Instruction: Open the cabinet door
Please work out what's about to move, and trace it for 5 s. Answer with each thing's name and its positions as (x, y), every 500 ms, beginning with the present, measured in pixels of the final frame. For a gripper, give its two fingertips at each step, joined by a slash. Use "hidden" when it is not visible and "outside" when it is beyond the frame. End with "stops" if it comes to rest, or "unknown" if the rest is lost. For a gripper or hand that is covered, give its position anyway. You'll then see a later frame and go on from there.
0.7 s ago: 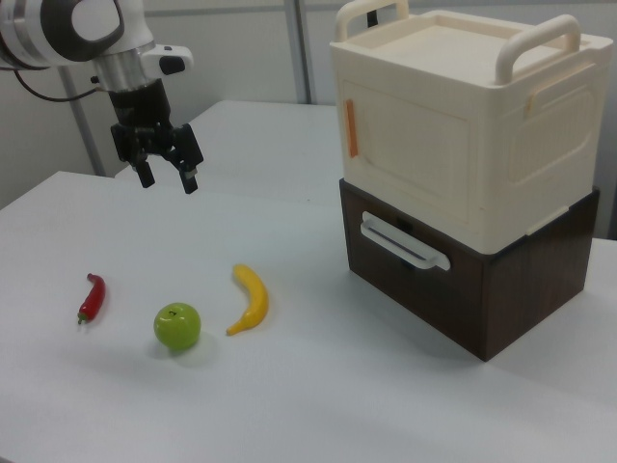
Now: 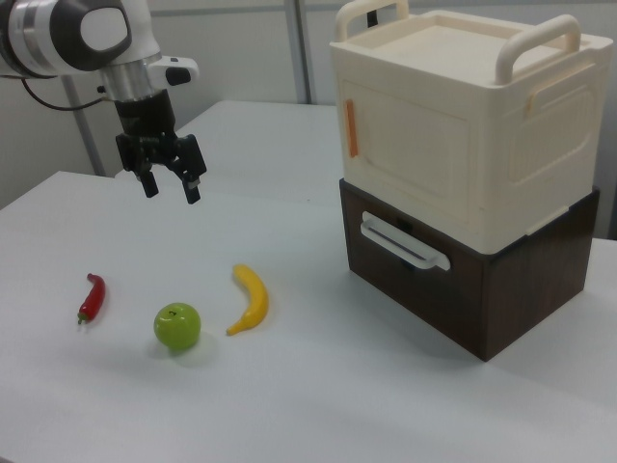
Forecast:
gripper: (194, 201)/(156, 195) (181, 207)/(175, 206) (215, 204)/(188, 198) (273, 196)/(242, 181) (323, 155)/(293, 140) (354, 141)/(323, 128) (367, 138)/(340, 126) (360, 136)/(346, 130) (355, 134)/(351, 132) (347, 137)/(342, 134) (344, 143)/(325, 133)

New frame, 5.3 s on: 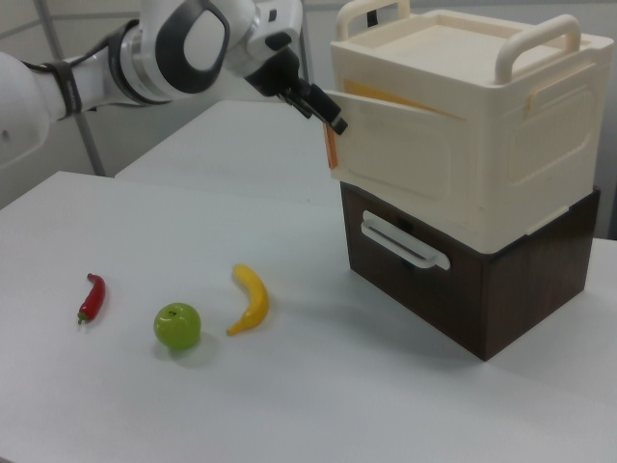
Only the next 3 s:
cream cabinet door with orange handle: (395, 152) (393, 154) (390, 156) (388, 158) (384, 170) (381, 182) (377, 194)
gripper: (343, 129)/(314, 114) (339, 87)/(308, 73) (348, 78)/(316, 64) (353, 103)/(320, 92) (342, 133)/(304, 131) (299, 175)/(259, 172) (232, 192)/(193, 185)

